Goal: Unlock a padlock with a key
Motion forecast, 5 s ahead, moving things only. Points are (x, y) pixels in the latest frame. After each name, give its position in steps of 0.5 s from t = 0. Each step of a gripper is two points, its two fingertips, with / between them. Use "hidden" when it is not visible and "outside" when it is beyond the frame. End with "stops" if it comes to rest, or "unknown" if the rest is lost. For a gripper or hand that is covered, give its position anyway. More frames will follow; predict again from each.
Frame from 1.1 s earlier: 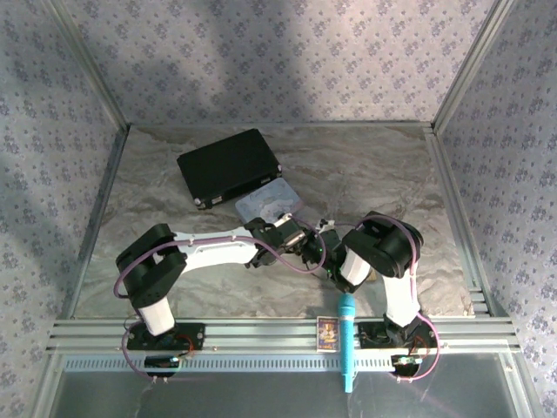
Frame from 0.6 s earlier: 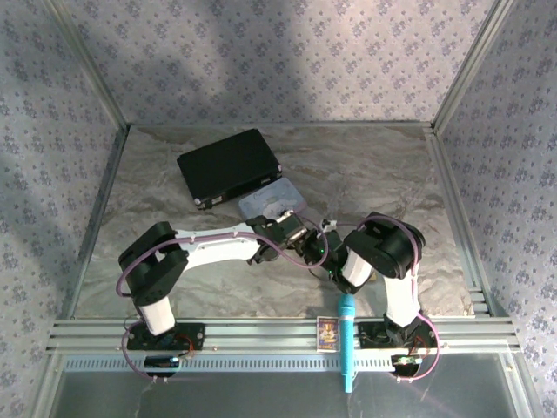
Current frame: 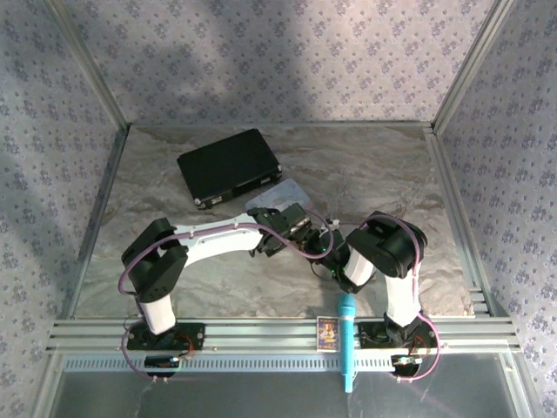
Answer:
blue and pink tin box: (278, 206) (279, 204) (281, 201) (283, 199) (284, 197) (287, 196) (288, 195) (287, 196) (285, 196) (281, 199) (280, 201)
brass padlock with key: hidden hidden hidden hidden (309, 229) (310, 226) (308, 223) (304, 222) (298, 221) (290, 222) (290, 223)
robot's left gripper: (262, 218)/(276, 237) (269, 214)/(275, 226) (271, 215)/(276, 222) (274, 214)/(278, 221) (277, 213)/(281, 219) (279, 211)/(283, 216) (281, 210)/(285, 216) (279, 211)/(283, 217) (276, 210)/(281, 216) (257, 193)/(280, 207) (267, 184)/(285, 190)
robot's right gripper: (293, 231)/(294, 232) (293, 229)/(294, 230) (298, 223)/(298, 225) (300, 223)/(301, 225) (303, 218)/(304, 220) (308, 213)/(308, 215) (309, 215)/(309, 217) (311, 218)/(311, 218) (303, 215)/(308, 219) (305, 225)/(330, 225) (285, 231)/(304, 218)

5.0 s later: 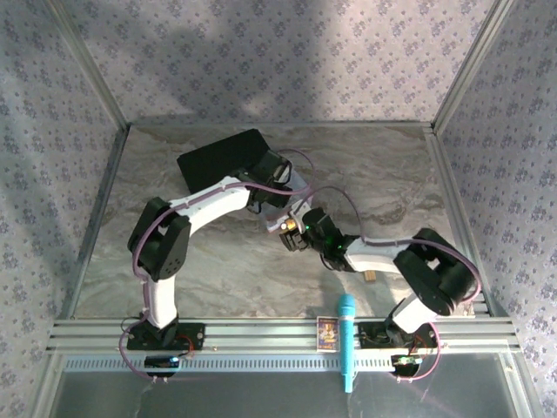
brass padlock with key: (290, 223) (296, 223) (302, 223) (314, 226) (317, 242) hidden hidden (332, 260) stops
robot's left gripper: (267, 184)/(285, 190) (271, 184)/(286, 191) (274, 184)/(288, 191) (274, 184)/(288, 191) (270, 185)/(285, 193) (252, 186)/(272, 194) (246, 189)/(267, 195) (201, 192)/(233, 191) (138, 214)/(170, 204) (142, 211)/(171, 200) (155, 202)/(184, 196)
robot's right gripper: (285, 231)/(304, 218) (288, 225)/(301, 216) (300, 215)/(307, 211) (314, 211)/(320, 210) (312, 234)/(319, 231) (313, 259)/(321, 254) (321, 269)/(335, 259) (318, 254)/(343, 236) (378, 206)/(410, 207) (379, 207)/(408, 211) (375, 201)/(405, 203)

